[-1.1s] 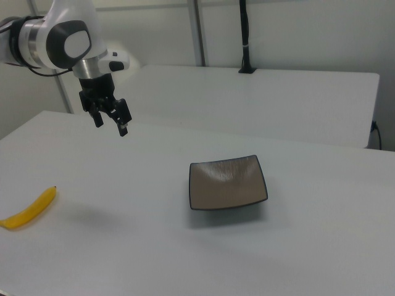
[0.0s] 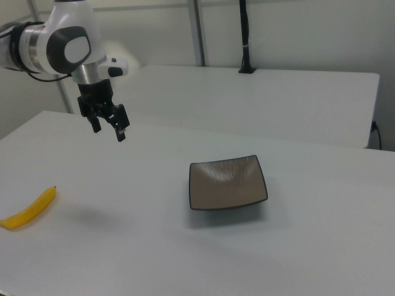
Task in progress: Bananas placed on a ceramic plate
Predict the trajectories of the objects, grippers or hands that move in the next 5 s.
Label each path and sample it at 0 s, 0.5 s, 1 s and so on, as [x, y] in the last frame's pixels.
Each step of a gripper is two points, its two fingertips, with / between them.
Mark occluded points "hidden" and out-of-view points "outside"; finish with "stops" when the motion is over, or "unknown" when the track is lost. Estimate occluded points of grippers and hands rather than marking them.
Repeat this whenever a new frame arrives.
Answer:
yellow banana: [31, 212] [31, 212] [31, 212] [31, 212] [32, 210] [38, 201] [43, 192] [55, 182] [93, 168] [141, 158] [184, 154]
gripper: [122, 141]/[100, 133] [105, 157]/[84, 149] [80, 172]/[58, 165] [53, 185]/[29, 180] [47, 206]/[23, 202] [47, 216]/[34, 215] [47, 208]/[39, 207] [63, 182]/[56, 181] [102, 165]/[93, 165] [158, 159]/[150, 157] [200, 155]/[192, 153]

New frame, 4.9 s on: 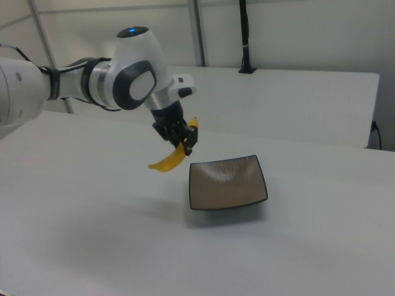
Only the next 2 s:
yellow banana: [179, 151] [198, 164] [216, 176] [231, 186] [231, 186]
gripper: [190, 155]/[182, 153] [221, 161]/[203, 154] [210, 165]/[188, 154] [159, 147]/[136, 137] [122, 145]/[97, 137]

